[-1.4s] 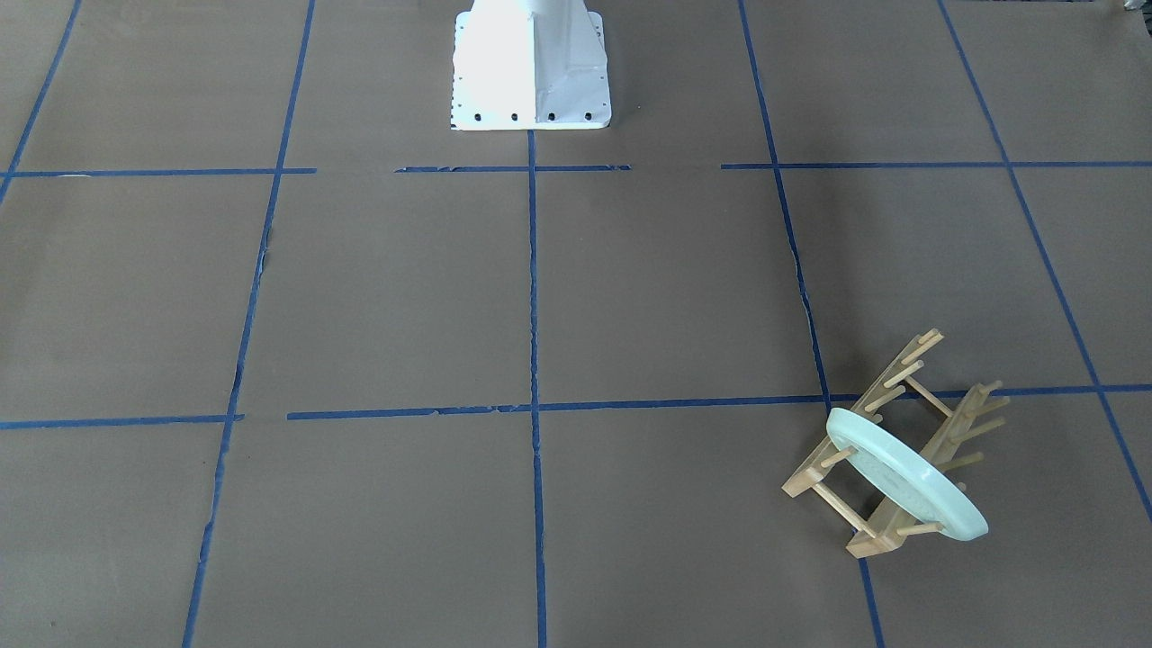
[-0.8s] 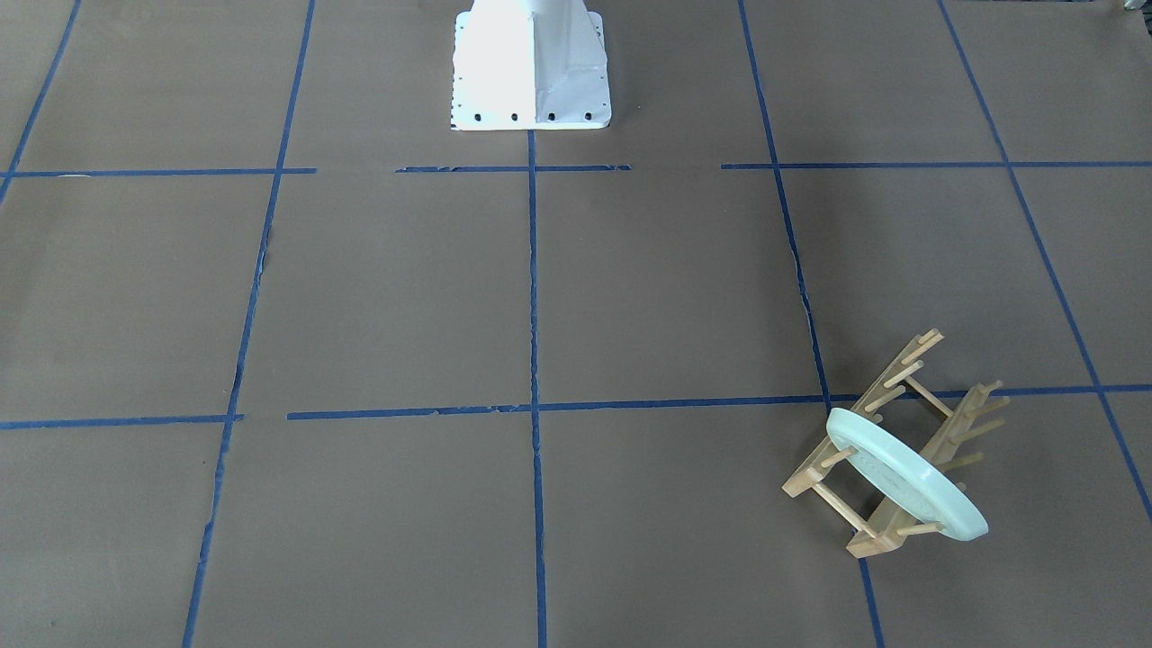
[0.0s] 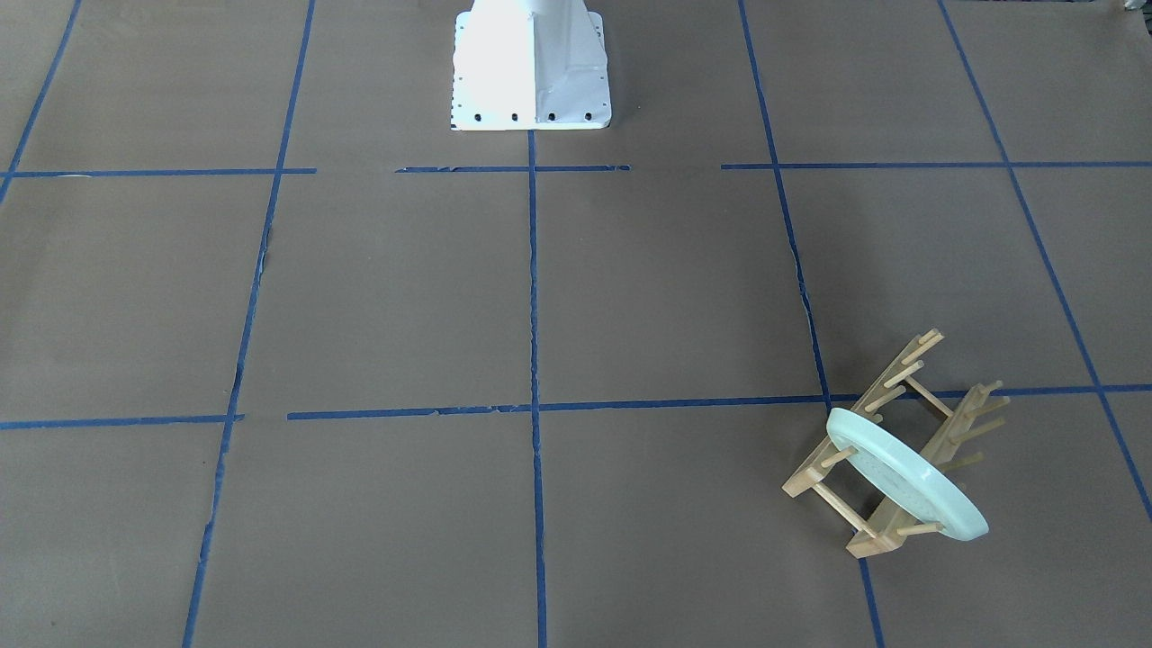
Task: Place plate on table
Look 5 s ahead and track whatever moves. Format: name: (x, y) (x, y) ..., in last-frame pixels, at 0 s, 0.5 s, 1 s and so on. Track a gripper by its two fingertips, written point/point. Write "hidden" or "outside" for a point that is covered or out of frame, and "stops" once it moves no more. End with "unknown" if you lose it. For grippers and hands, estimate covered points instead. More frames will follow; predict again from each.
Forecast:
light green plate: (905, 473) (905, 473) (905, 473) (905, 473) (910, 468) (933, 435) (956, 403) (816, 346) (721, 305) (703, 293) (685, 282)
robot's left gripper: outside (1139, 364)/(1106, 361) (1018, 429)/(1029, 457) (948, 466)/(957, 494) (938, 486)/(941, 495) (953, 484)/(954, 485) (1003, 420)/(1004, 421) (821, 361)/(821, 362) (672, 318)/(671, 319) (645, 296)/(643, 297) (652, 277)/(617, 294)

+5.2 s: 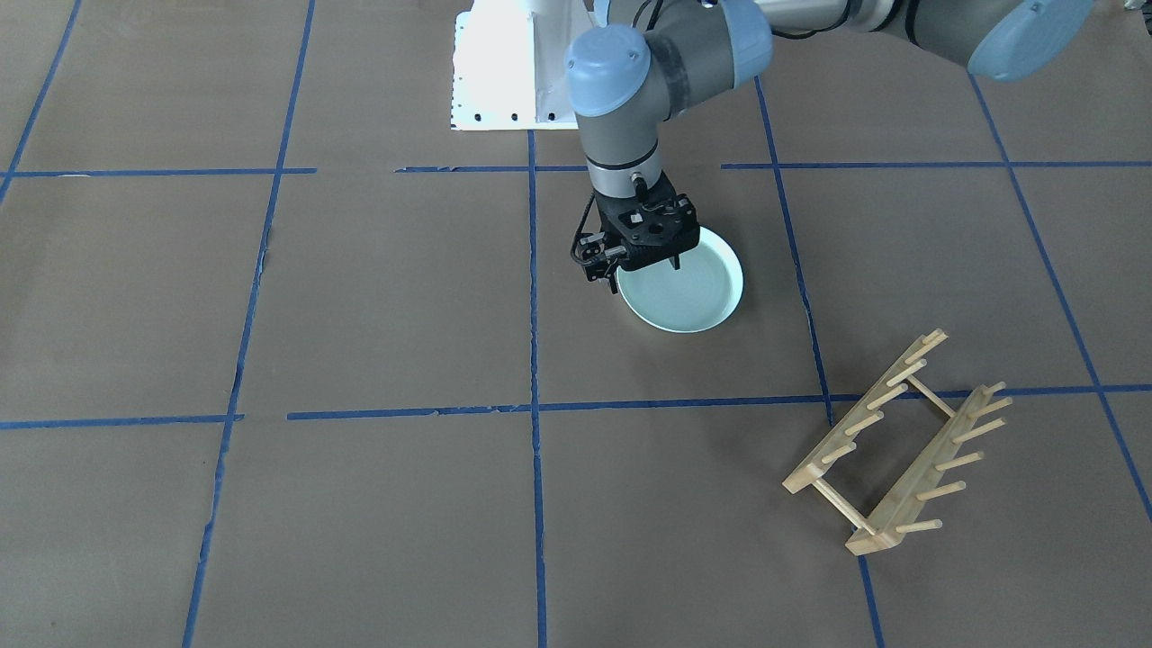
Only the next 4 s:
robot's left gripper: (671, 271)/(618, 290) (863, 314)/(780, 316) outside/(1120, 294) outside outside outside stops

